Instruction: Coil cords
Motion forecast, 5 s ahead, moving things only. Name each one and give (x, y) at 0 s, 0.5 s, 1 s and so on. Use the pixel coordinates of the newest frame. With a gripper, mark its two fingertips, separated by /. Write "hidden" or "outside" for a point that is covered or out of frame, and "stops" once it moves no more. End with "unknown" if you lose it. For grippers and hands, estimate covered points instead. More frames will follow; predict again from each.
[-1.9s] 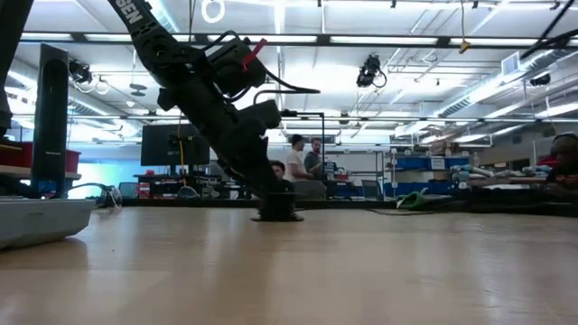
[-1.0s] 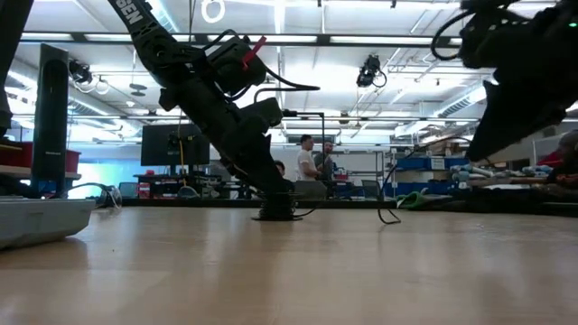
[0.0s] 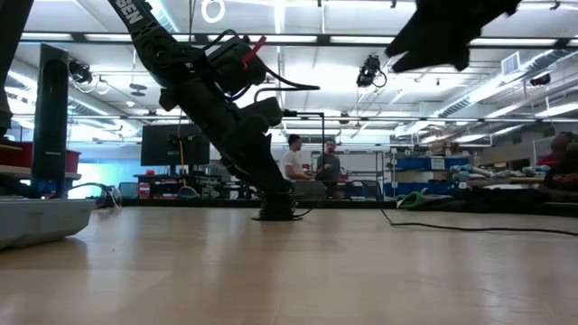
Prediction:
black cord spool: (277, 207) (277, 207) (278, 207) (282, 201) (364, 194) (407, 193) (420, 194) (406, 193) (357, 192) (341, 193) (333, 193)
thin black cord: (420, 225) (420, 225) (420, 225) (445, 220) (509, 192) (513, 192) (507, 203) (497, 208) (474, 214) (465, 215) (459, 215)
robot's left gripper: (279, 195)/(286, 192) (280, 194)/(288, 191) (280, 194)/(287, 191) (274, 201)/(280, 198) (262, 208)/(268, 210) (279, 198)/(286, 192) (282, 197)/(289, 187) (286, 196)/(287, 179) (308, 184)/(310, 161) (307, 190)/(311, 170) (305, 193)/(314, 173)
robot's right gripper: (387, 54)/(393, 69) (343, 155)/(347, 160) (346, 190)/(347, 192) (409, 194)/(409, 194) outside (536, 169)/(536, 169) (453, 195)/(454, 195) (456, 187)/(456, 188) (394, 224)/(394, 224) (299, 219)/(299, 219) (325, 215)/(325, 215)

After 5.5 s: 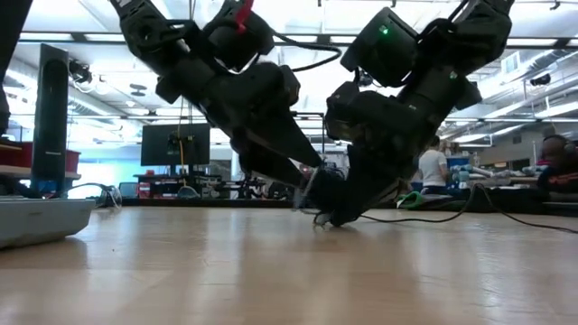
black cord spool: (325, 193) (321, 201) (317, 207) (317, 207) (317, 207) (314, 207) (304, 207) (294, 207) (288, 207) stops
thin black cord: (453, 216) (445, 218) (438, 220) (438, 220) (438, 220) (438, 220) (435, 222) (432, 224) stops
robot's left gripper: (308, 187)/(318, 167) (305, 190)/(317, 172) (304, 183)/(316, 169) (302, 180)/(313, 177) (303, 189)/(318, 186) (296, 198)/(313, 198) (283, 197)/(299, 198) (276, 192)/(292, 194) (273, 184)/(289, 186) (279, 183)/(295, 185) (276, 193)/(291, 198)
robot's right gripper: (336, 226)/(336, 226) (384, 179)/(384, 179) (374, 180)/(374, 180) (363, 187)/(363, 187) (359, 184)/(359, 184) (350, 182)/(350, 182) (322, 197)/(325, 198) (322, 177)/(326, 182) (311, 179)/(317, 185) (315, 219)/(319, 221) (330, 224)/(330, 224)

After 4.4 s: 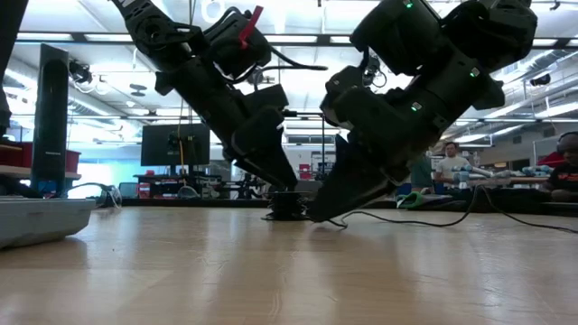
black cord spool: (287, 207) (288, 207) (281, 207) (275, 207) (275, 207) (272, 205) (266, 196) (297, 192) (296, 192) (297, 192) (302, 192)
thin black cord: (429, 224) (429, 224) (423, 222) (423, 222) (424, 222) (436, 215) (465, 189) (443, 221) (443, 211) stops
robot's left gripper: (279, 184)/(295, 185) (277, 193)/(292, 197) (268, 191)/(284, 199) (263, 191)/(278, 200) (264, 190)/(279, 199) (260, 191)/(274, 200) (245, 181)/(258, 192) (235, 183)/(248, 197) (238, 182)/(254, 193) (250, 178)/(266, 186) (274, 177)/(292, 176)
robot's right gripper: (313, 216)/(318, 219) (321, 224)/(322, 224) (408, 189)/(408, 189) (354, 174)/(354, 175) (319, 214)/(322, 214) (374, 217)/(374, 217) outside outside (492, 129)/(494, 135) (366, 109)/(373, 116) (354, 181)/(361, 181)

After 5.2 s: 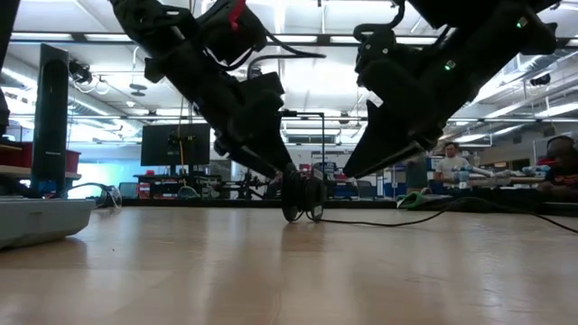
black cord spool: (303, 192) (303, 192) (336, 206) (335, 208) (327, 208) (318, 208) (328, 208) (338, 208) stops
thin black cord: (443, 212) (443, 212) (461, 213) (462, 214) (458, 215) (453, 215) (458, 214) (463, 213) stops
robot's left gripper: (275, 176)/(294, 174) (284, 171)/(302, 162) (256, 185)/(273, 189) (280, 173)/(299, 167) (290, 165)/(309, 155) (288, 169)/(306, 158) (300, 192)/(322, 192) (333, 168)/(359, 165) (351, 141)/(375, 138) (359, 134)/(385, 126) (363, 131)/(389, 120)
robot's right gripper: (347, 174)/(354, 176) (348, 175)/(355, 176) (348, 175)/(354, 176) (363, 167)/(368, 168) (381, 198)/(382, 198) (347, 195)/(347, 195) (364, 187)/(364, 187) (370, 191)/(370, 191) (407, 196)/(407, 196) (437, 163)/(437, 163) (450, 151)/(450, 151)

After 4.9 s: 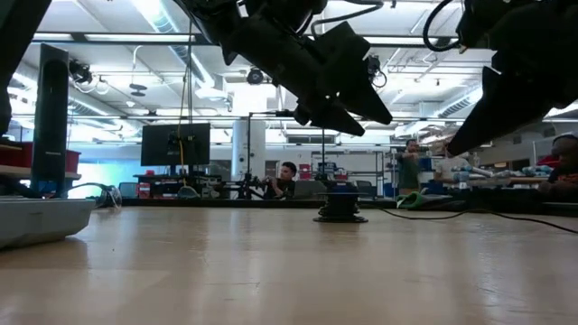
black cord spool: (340, 208) (340, 208) (340, 208) (340, 208) (340, 208) (340, 208) (337, 208) (334, 208) (331, 208) (322, 207) (308, 207)
thin black cord: (464, 212) (464, 212) (464, 212) (464, 212) (464, 212) (464, 212) (464, 212) (464, 212) (463, 213) (459, 210) (452, 201)
robot's left gripper: (364, 131)/(390, 119) (359, 134)/(386, 124) (340, 156)/(365, 150) (330, 159)/(350, 161) (329, 168)/(339, 170) (327, 187)/(338, 185) (325, 195)/(336, 195) (320, 198)/(330, 198) (314, 201)/(323, 201) (312, 202)/(321, 202) (301, 199)/(311, 201)
robot's right gripper: (450, 152)/(450, 152) (448, 150)/(448, 150) (443, 144)/(443, 144) (431, 140)/(431, 140) (419, 141)/(419, 142) (410, 144)/(411, 144) (410, 146)/(410, 146) (402, 178)/(406, 178) (369, 192)/(371, 190) (373, 220)/(374, 220) (452, 227)/(452, 227)

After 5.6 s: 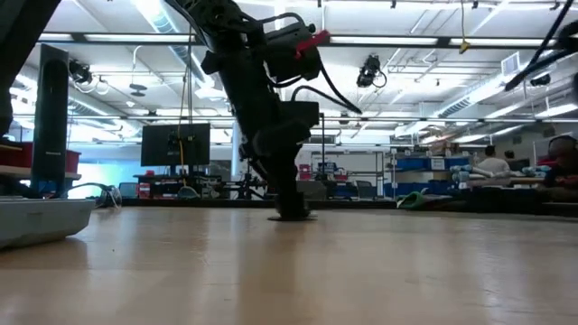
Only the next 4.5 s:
black cord spool: (292, 206) (291, 206) (289, 207) (289, 207) (289, 207) (289, 207) (289, 207) (290, 207) (284, 207) (276, 207)
thin black cord: (443, 191) (441, 204) (439, 216) (438, 221) (438, 221) (438, 217) (439, 217) (440, 219) (436, 219) (432, 218)
robot's left gripper: (284, 198)/(292, 202) (275, 192)/(282, 197) (280, 183)/(288, 186) (293, 179)/(302, 180) (285, 184)/(294, 188) (283, 188)/(290, 192) (276, 195)/(284, 199) (280, 193)/(289, 196) (280, 193)/(289, 196) (273, 195)/(280, 200)
robot's right gripper: outside outside (504, 164)/(506, 168) (359, 163)/(366, 165) (344, 185)/(348, 185) (332, 219)/(334, 218) (405, 208)/(405, 208) (359, 180)/(361, 180) (341, 225)/(347, 225) (441, 220)/(441, 220)

